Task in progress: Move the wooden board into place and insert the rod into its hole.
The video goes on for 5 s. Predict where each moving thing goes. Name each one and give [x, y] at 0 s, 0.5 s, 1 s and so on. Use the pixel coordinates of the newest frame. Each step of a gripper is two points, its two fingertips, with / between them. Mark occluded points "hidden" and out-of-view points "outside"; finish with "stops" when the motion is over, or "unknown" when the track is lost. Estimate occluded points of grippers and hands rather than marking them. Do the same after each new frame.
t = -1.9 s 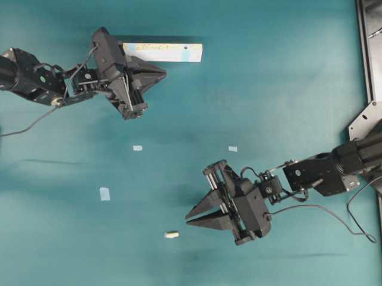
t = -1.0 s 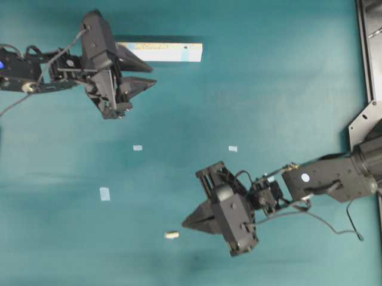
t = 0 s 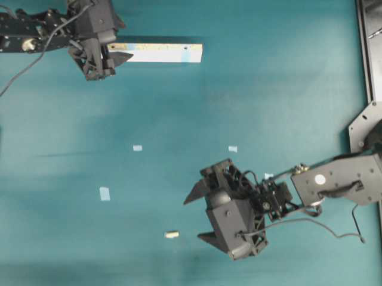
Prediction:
white wooden board with holes: [152, 52] [152, 52] [152, 52] [152, 52] [153, 55] [159, 57] [185, 68] [216, 104] [240, 133] [248, 145] [249, 147]
robot's left gripper: [125, 20]/[135, 57] [134, 27]/[143, 64] [140, 39]/[144, 56] [140, 42]/[144, 60] [139, 49]/[142, 61] [143, 51]/[145, 63] [170, 60]/[172, 72] [204, 104]/[205, 117] [231, 127]/[231, 139] [240, 136]/[240, 148] [237, 139]/[237, 151]
robot's right gripper: [201, 246]/[187, 202] [202, 245]/[187, 201] [203, 244]/[189, 200] [201, 242]/[187, 197] [187, 222]/[175, 167] [177, 189]/[167, 122] [178, 183]/[168, 114] stops

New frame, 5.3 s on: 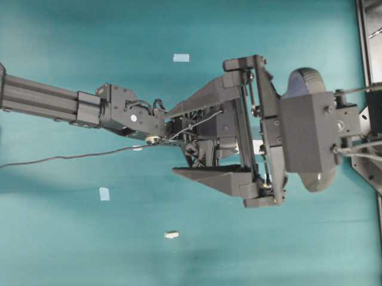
robot's left gripper: [238, 139]/[239, 151] [238, 128]/[241, 162] [208, 131]/[209, 166] [194, 130]/[195, 163] [208, 130]/[209, 164] stops
robot's right gripper: [179, 181]/[169, 111] [179, 182]/[169, 112] [179, 181]/[169, 112] [183, 179]/[174, 112] [196, 230]/[184, 179] [176, 251]/[169, 203] [166, 257]/[164, 213] [169, 257]/[170, 215] [165, 254]/[166, 223] [166, 248]/[166, 228] [166, 248]/[166, 229]

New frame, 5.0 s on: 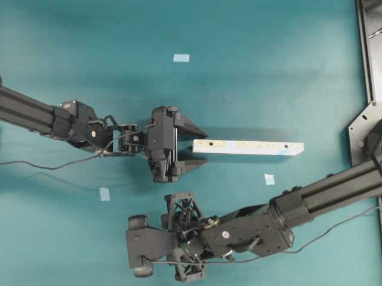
short wooden rod: hidden hidden hidden hidden hidden hidden hidden [213, 122] [216, 122] [214, 126] [208, 133]
robot's left gripper: [205, 129]/[206, 162] [205, 129]/[206, 162] [205, 129]/[206, 162] [205, 129]/[206, 162] [205, 129]/[206, 162] [205, 129]/[206, 162] [204, 129]/[205, 162] [204, 131]/[205, 161] [212, 135]/[214, 156] [212, 140]/[213, 151] [211, 140]/[212, 151]
robot's right gripper: [166, 248]/[166, 229] [166, 243]/[166, 232] [165, 241]/[165, 229] [164, 237]/[165, 234] [156, 231]/[157, 226] [157, 211]/[157, 206] [191, 169]/[191, 164] [210, 131]/[210, 126] [220, 123]/[220, 119] [223, 125]/[223, 121] [210, 134]/[210, 130]

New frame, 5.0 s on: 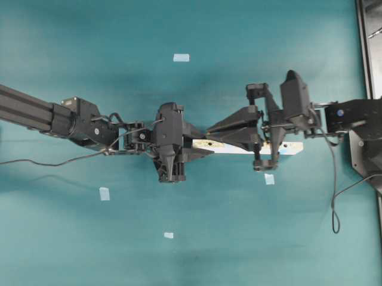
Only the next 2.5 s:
short wooden rod: [208, 133] [202, 135] [204, 137] [202, 140] [202, 141] [207, 142]
robot's right gripper: [210, 134]/[210, 130] [205, 136]/[205, 133] [206, 137]/[206, 133] [205, 142]/[205, 138] [206, 142]/[206, 139] [214, 144]/[214, 140]

